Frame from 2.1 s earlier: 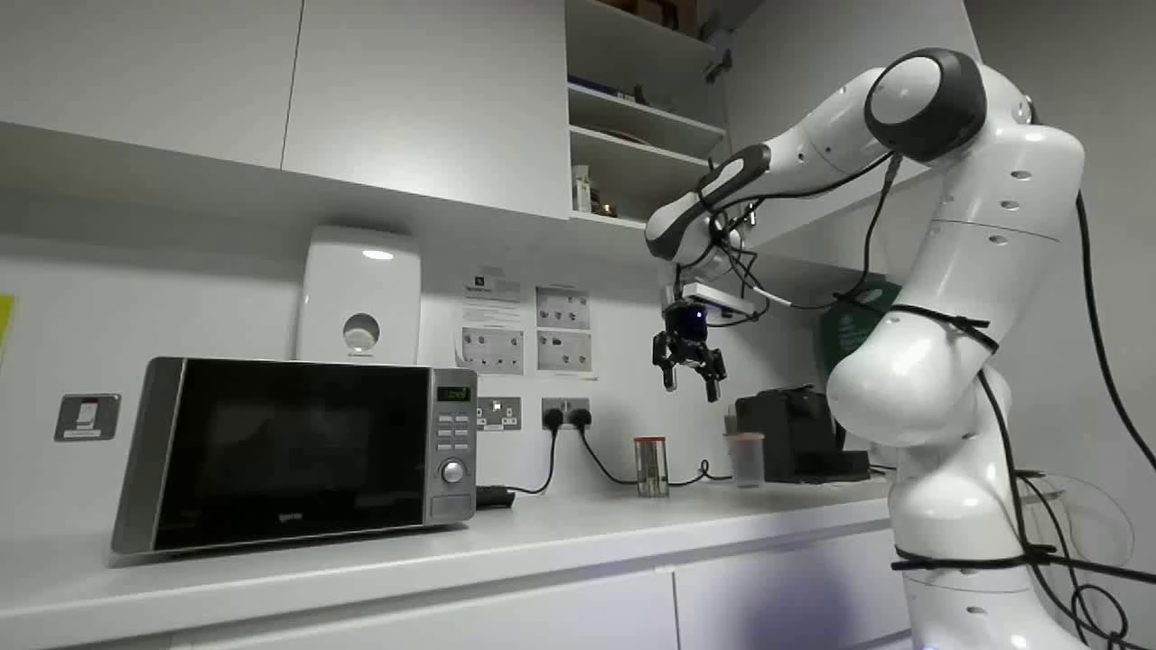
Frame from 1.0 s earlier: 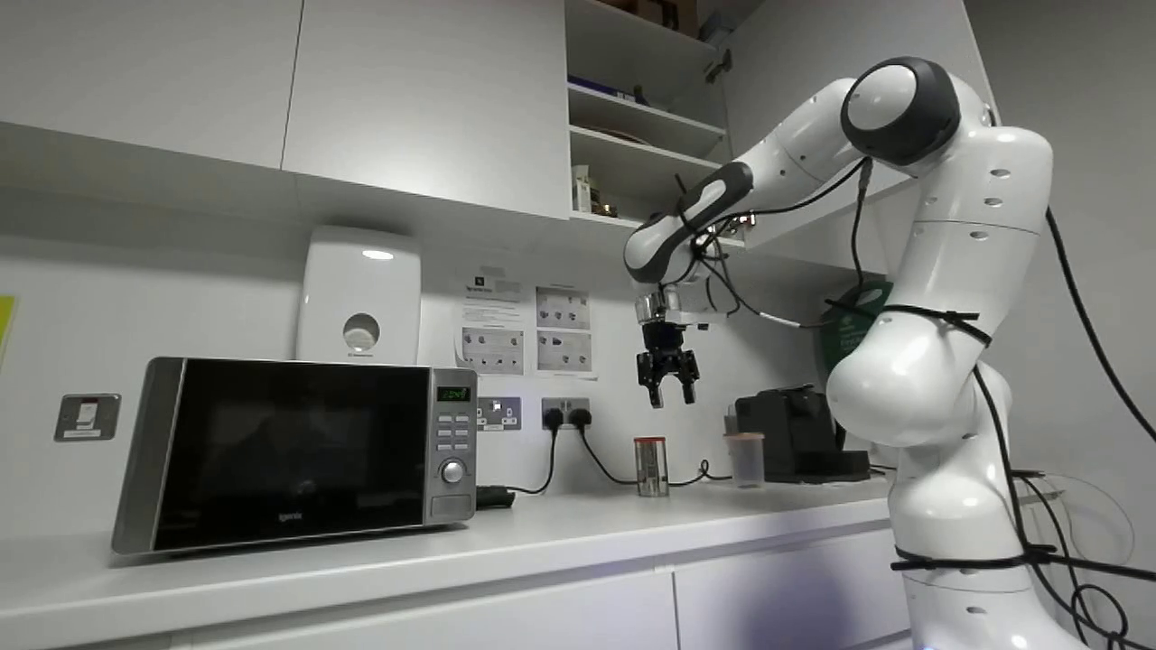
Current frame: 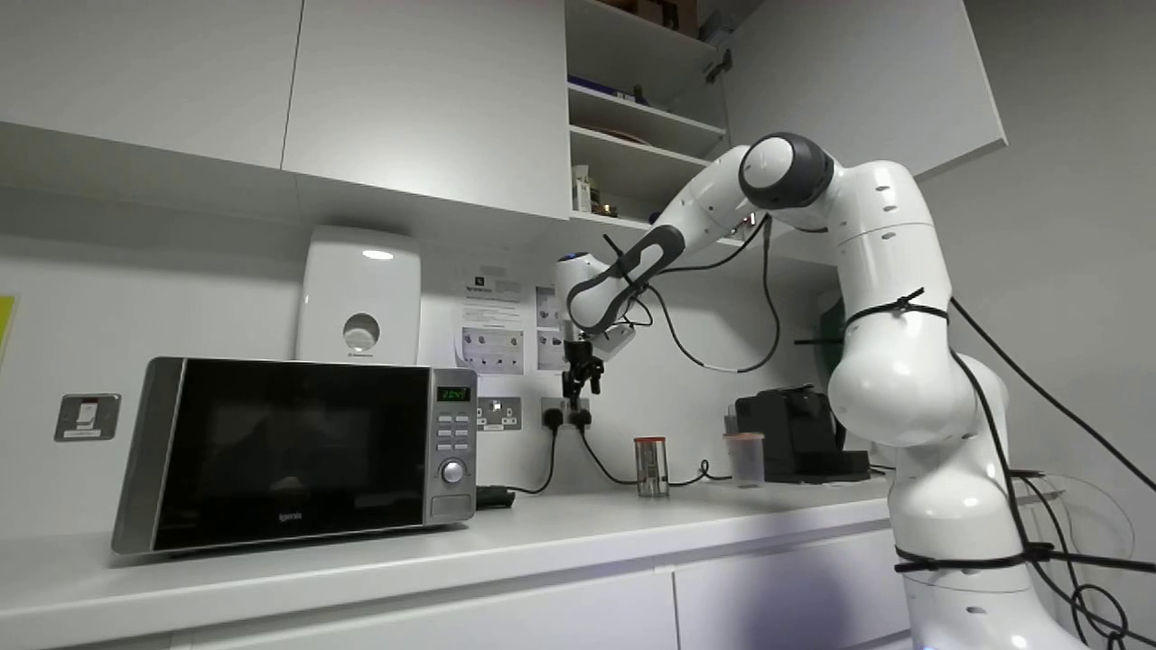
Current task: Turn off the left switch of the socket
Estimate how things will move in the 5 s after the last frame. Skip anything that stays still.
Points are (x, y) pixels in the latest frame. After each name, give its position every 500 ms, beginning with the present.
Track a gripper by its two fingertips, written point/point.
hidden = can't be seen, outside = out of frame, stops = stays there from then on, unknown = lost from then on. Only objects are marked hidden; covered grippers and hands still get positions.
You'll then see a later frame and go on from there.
gripper: (595, 393)/(577, 410) (593, 392)/(575, 409) (609, 387)/(601, 411) (610, 386)/(615, 413) (593, 381)/(602, 410) (596, 400)/(599, 432) (584, 381)/(581, 413) (589, 380)/(581, 411) (589, 381)/(581, 411) (586, 383)/(579, 414) (580, 412)/(573, 443)

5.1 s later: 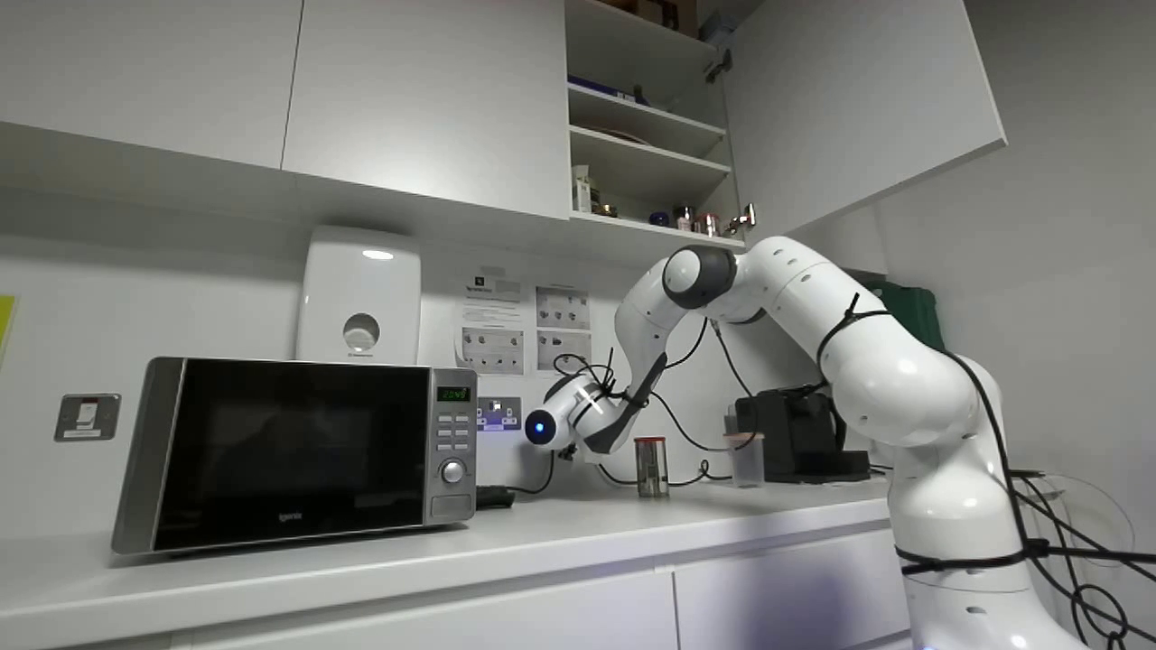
gripper: (579, 414)/(573, 446) (566, 409)/(566, 440) (562, 394)/(568, 422) (558, 390)/(566, 418) (556, 387)/(565, 413) (555, 386)/(565, 412) (554, 380)/(564, 405) stops

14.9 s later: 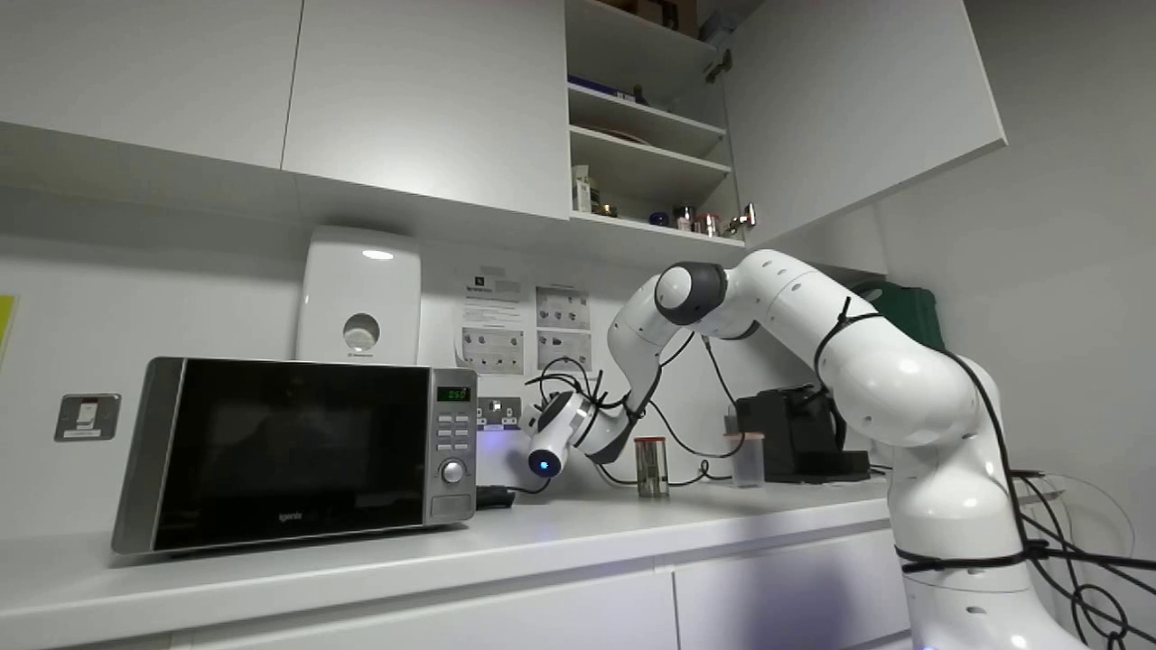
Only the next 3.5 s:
gripper: (562, 402)/(562, 402) (563, 401)/(563, 401) (563, 401)/(563, 401) (564, 401)/(564, 401) (567, 403)/(567, 403) (572, 383)/(572, 383) (586, 405)/(582, 415) (591, 409)/(581, 430)

